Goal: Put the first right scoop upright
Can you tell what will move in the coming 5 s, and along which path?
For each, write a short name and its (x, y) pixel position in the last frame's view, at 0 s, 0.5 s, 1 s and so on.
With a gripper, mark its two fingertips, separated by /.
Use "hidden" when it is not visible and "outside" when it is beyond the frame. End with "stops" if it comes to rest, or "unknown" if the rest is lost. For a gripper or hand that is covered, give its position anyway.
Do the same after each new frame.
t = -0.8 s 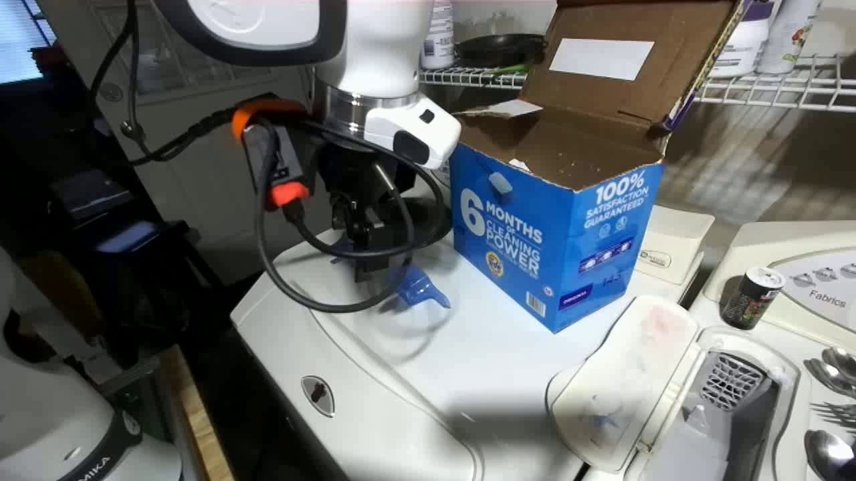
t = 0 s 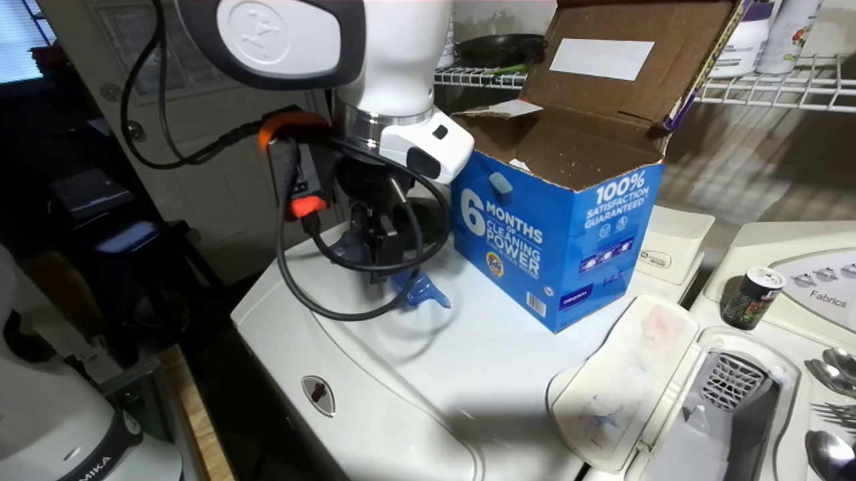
gripper: (377, 280)/(359, 233) (389, 280)/(380, 237) (403, 281)/(402, 246) (413, 295)/(412, 263) (419, 295)/(419, 264) (423, 297)/(423, 269) (426, 299)/(424, 273) (426, 297)/(426, 282) (426, 294)/(426, 284) (425, 289)/(425, 285) (430, 282)/(429, 279)

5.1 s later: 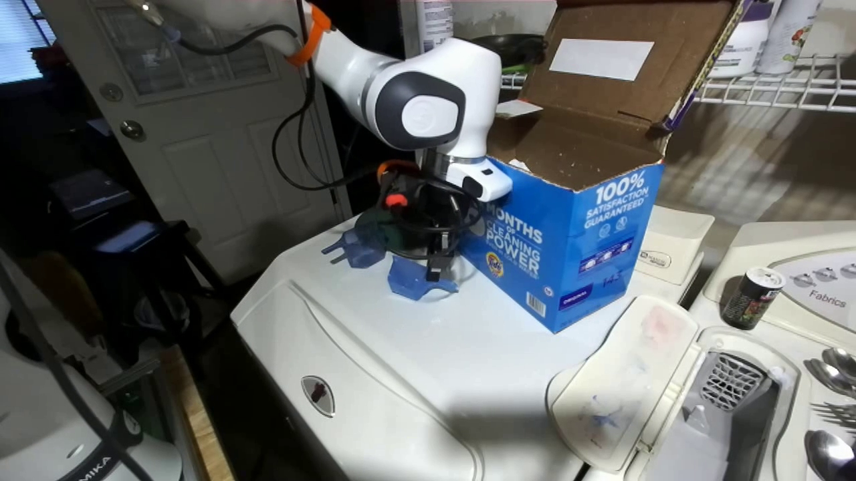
blue plastic scoop: (417, 278) (422, 279) (409, 275) (400, 274) (396, 273) (394, 274) (401, 272) hidden hidden hidden hidden
gripper: (432, 280)/(432, 277) (439, 278)/(437, 275) (428, 271)/(426, 268) (416, 269)/(413, 266) (413, 261)/(409, 258) (405, 266)/(401, 263) (414, 259)/(409, 257) (425, 251)/(421, 248) (431, 258)/(427, 255) (440, 268)/(422, 252) (454, 275)/(421, 243)

